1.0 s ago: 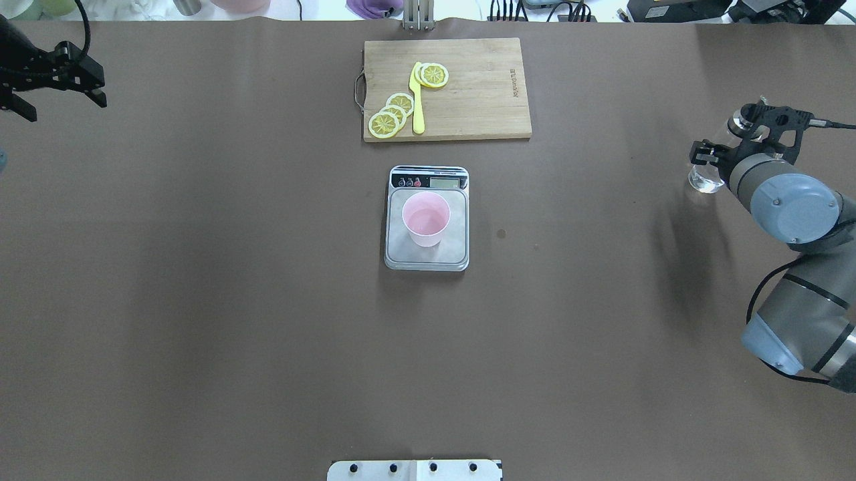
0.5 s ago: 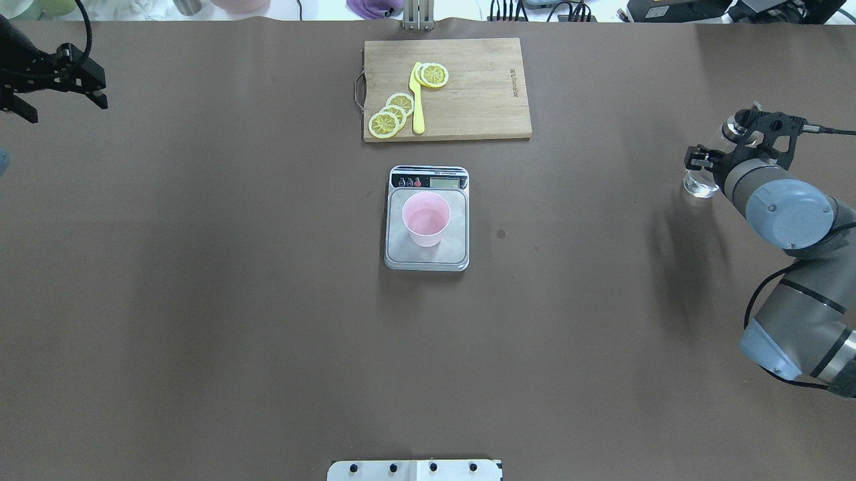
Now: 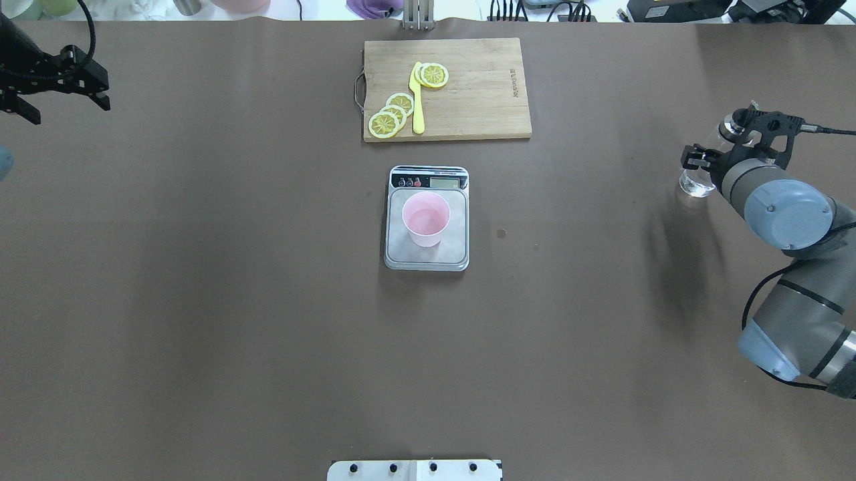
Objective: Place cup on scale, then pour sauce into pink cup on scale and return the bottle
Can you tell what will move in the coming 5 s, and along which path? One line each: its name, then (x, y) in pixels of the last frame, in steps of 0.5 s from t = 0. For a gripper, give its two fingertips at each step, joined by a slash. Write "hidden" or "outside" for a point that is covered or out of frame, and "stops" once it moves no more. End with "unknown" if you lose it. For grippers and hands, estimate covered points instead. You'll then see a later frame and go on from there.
robot's left gripper: (40, 117)/(104, 105) (42, 119)/(107, 107) (42, 119)/(107, 108) (42, 120)/(106, 108) (42, 119)/(107, 108) (42, 118)/(107, 107) (49, 107)/(114, 97) (34, 86)/(101, 83) outside outside outside
robot's right gripper: (694, 151)/(731, 156) (697, 152)/(733, 157) (695, 151)/(733, 157) (692, 154)/(743, 162) (706, 170)/(759, 177) (736, 200)/(793, 208) (844, 190)/outside outside outside outside outside

